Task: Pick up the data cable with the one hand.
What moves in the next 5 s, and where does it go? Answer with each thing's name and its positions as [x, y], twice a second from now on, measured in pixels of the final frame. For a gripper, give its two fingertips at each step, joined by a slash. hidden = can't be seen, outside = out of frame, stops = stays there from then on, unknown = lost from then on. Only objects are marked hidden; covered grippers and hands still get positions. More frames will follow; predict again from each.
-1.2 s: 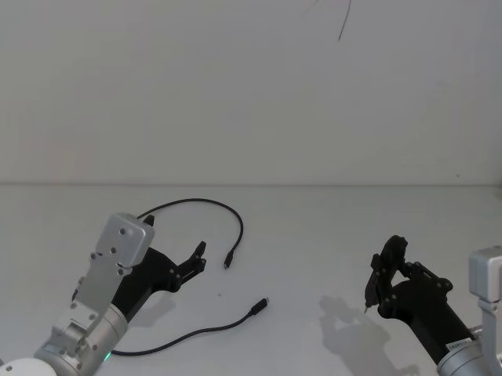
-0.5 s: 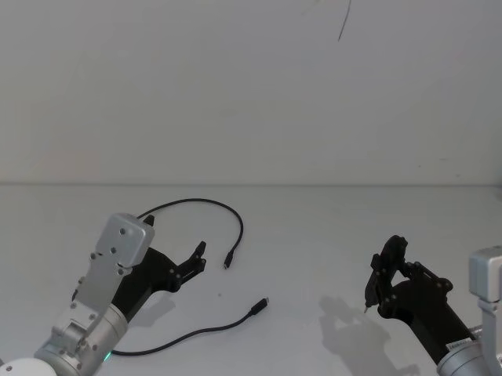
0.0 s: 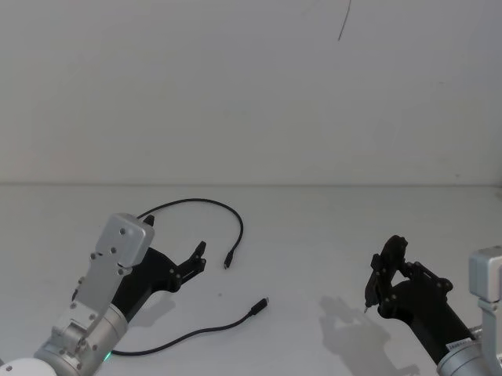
robot's left gripper: [155, 216]/[203, 244] [155, 216]/[203, 244] [159, 217]/[207, 246] [177, 240]/[217, 275] [167, 264]/[201, 301] [171, 261]/[200, 301] [185, 269]/[208, 312] [187, 286]/[206, 330] [186, 298]/[205, 342] [189, 307]/[203, 339] [192, 318]/[197, 330]

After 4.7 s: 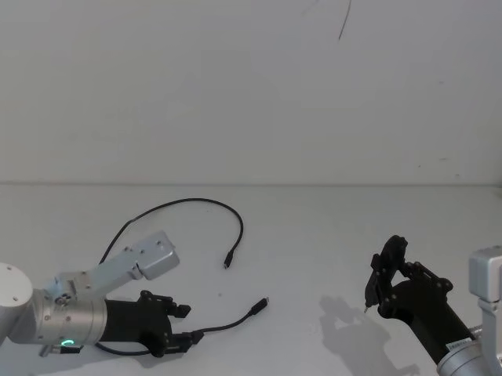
black data cable: [171, 277] [168, 274] [172, 271] [189, 265] [209, 257] [224, 252] [228, 251] stops
black voltage tester pen: [384, 270] [384, 270] [383, 262] [380, 247] [375, 237] [377, 222] [382, 209] [379, 207] [381, 207] [388, 208] [390, 209]
robot's left gripper: [191, 311]/[202, 336] [192, 321]/[195, 326] [200, 319]/[201, 322] [224, 304]/[225, 308] [252, 287]/[253, 291] [264, 281]/[265, 285] [267, 279]/[268, 283] stops
robot's right gripper: [378, 260]/[392, 256] [378, 260]/[392, 256] [378, 254]/[392, 250] [373, 235]/[387, 232] [365, 231]/[379, 229] [372, 210]/[388, 207] [374, 197]/[392, 193] [367, 197]/[385, 192] [377, 193]/[395, 189] [381, 198]/[400, 194] [383, 200]/[401, 196]

